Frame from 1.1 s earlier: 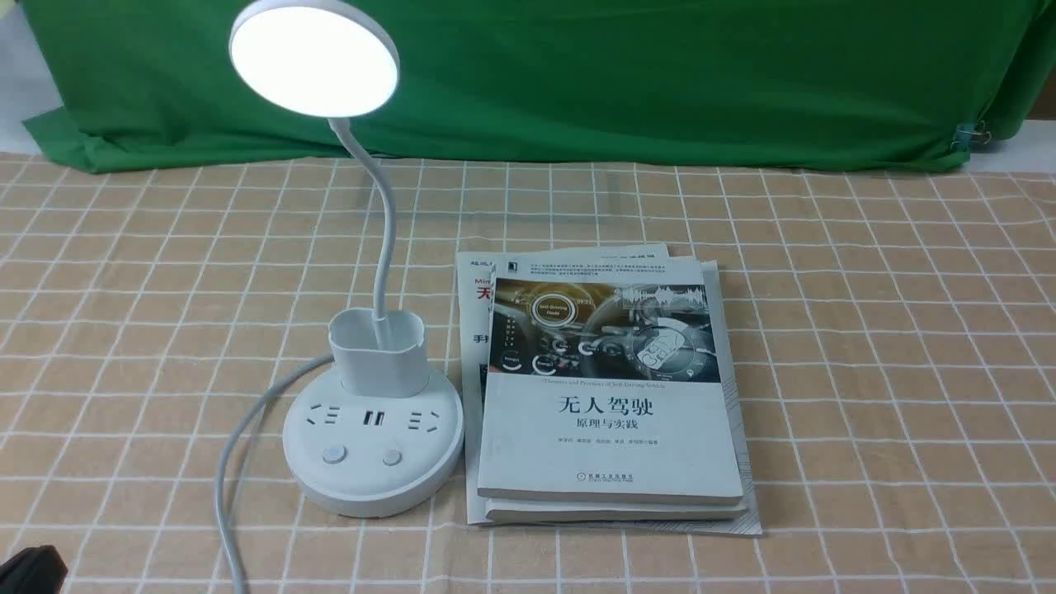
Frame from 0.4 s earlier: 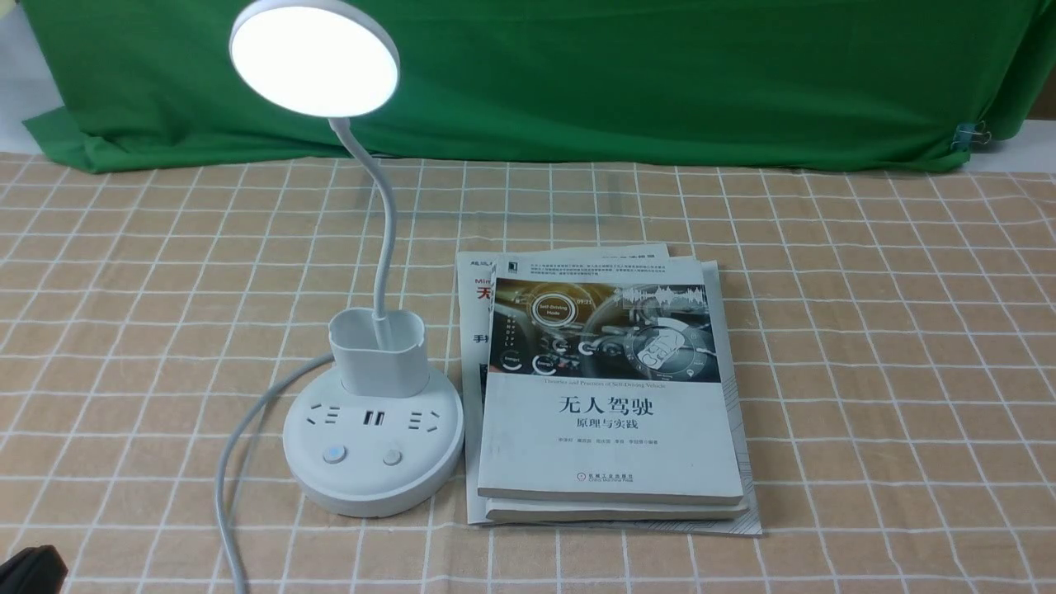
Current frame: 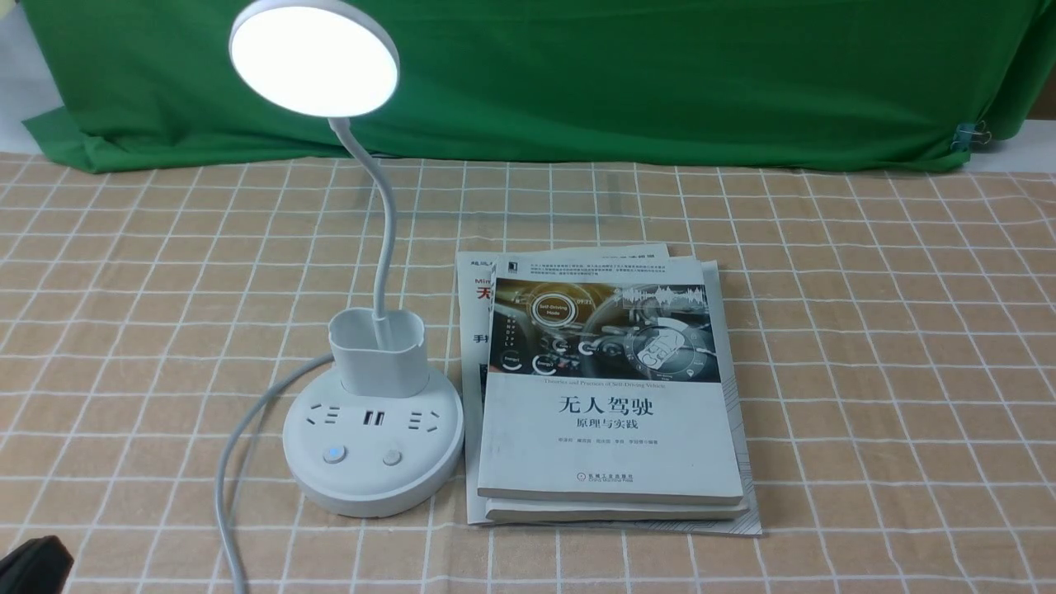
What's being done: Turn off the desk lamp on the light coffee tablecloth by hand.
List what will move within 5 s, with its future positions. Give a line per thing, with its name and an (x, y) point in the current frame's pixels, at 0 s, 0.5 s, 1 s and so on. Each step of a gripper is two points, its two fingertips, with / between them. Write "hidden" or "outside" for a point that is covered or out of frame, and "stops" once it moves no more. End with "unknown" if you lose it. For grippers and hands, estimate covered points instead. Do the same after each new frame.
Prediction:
robot's left gripper: (48, 534)/(53, 534) outside (159, 456)/(163, 455) (355, 450)/(355, 450) (400, 424)/(400, 424) (398, 433)/(398, 433) (409, 436)/(409, 436) (409, 402)/(409, 402) (409, 422)/(409, 422) (326, 439)/(327, 439) (251, 499)/(251, 499)

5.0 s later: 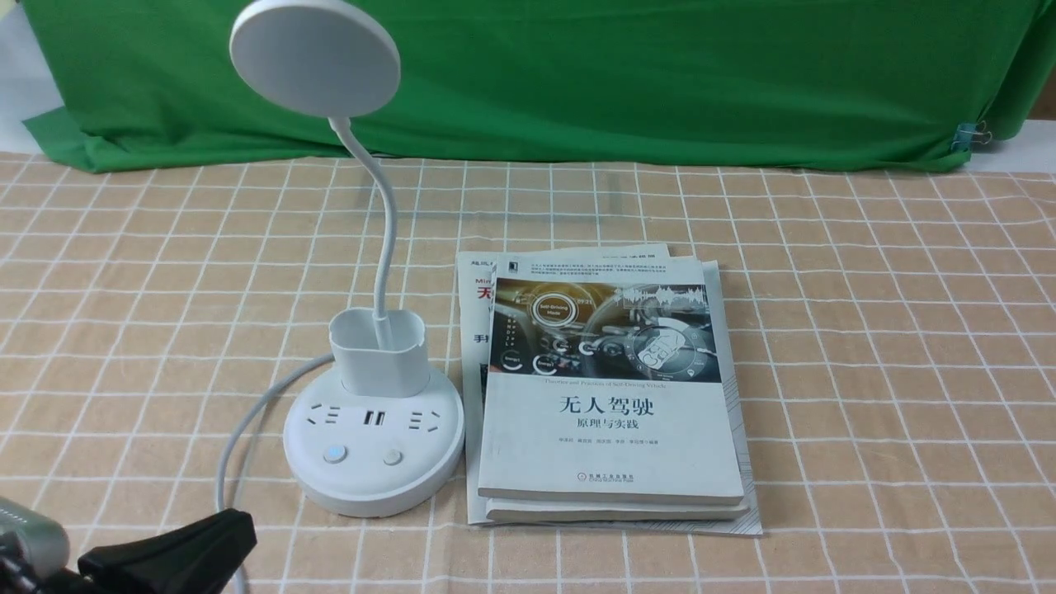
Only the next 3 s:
robot's left gripper: (251, 504)/(251, 504) (176, 467)/(177, 467) (7, 522)/(8, 522) (43, 538)/(44, 538) stops

